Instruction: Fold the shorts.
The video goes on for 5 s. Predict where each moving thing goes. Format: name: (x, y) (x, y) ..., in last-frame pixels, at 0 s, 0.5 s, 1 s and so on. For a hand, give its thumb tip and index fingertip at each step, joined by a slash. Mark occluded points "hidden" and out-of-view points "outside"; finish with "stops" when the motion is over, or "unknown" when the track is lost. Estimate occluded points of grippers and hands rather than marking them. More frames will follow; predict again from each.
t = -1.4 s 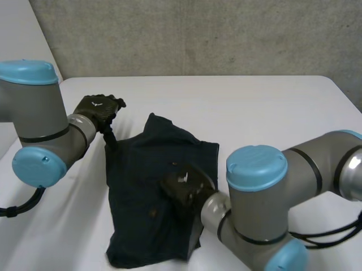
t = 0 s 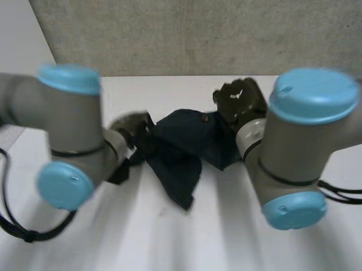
dark navy shorts: (181, 150) (177, 123) (178, 121) (184, 137) (189, 152) (190, 157) (189, 152) (188, 156) (186, 165) (187, 176) (189, 179)
left robot hand: (152, 151)/(150, 125) outside outside outside (132, 250)/(145, 198) (140, 245)/(149, 196) (147, 226)/(153, 184) (136, 212)/(144, 176) (117, 205)/(126, 175) (109, 190)/(120, 167) (111, 184)/(123, 164)
right robot hand: (228, 128)/(218, 108) (252, 91)/(241, 65) (264, 98)/(250, 69) (268, 134)/(251, 104) (273, 171)/(252, 139) (270, 177)/(251, 153) (267, 169)/(251, 152) (272, 175)/(256, 157) (281, 188)/(263, 166) (274, 203)/(256, 179) (267, 213)/(249, 189)

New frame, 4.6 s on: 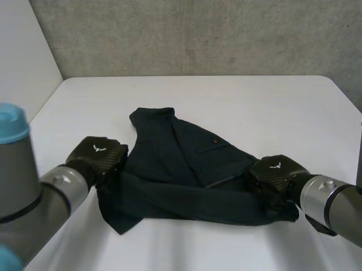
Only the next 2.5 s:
dark navy shorts: (188, 178) (189, 180) (184, 110) (170, 40) (183, 145) (190, 198)
left robot hand: (111, 185)/(123, 164) (111, 183)/(123, 164) (109, 72)/(114, 54) outside (108, 182)/(116, 163) (107, 228)/(118, 208)
right robot hand: (269, 208)/(249, 182) (267, 215)/(249, 191) (248, 85)/(238, 61) (257, 49)/(249, 31) (247, 182)/(232, 161) (271, 237)/(251, 213)

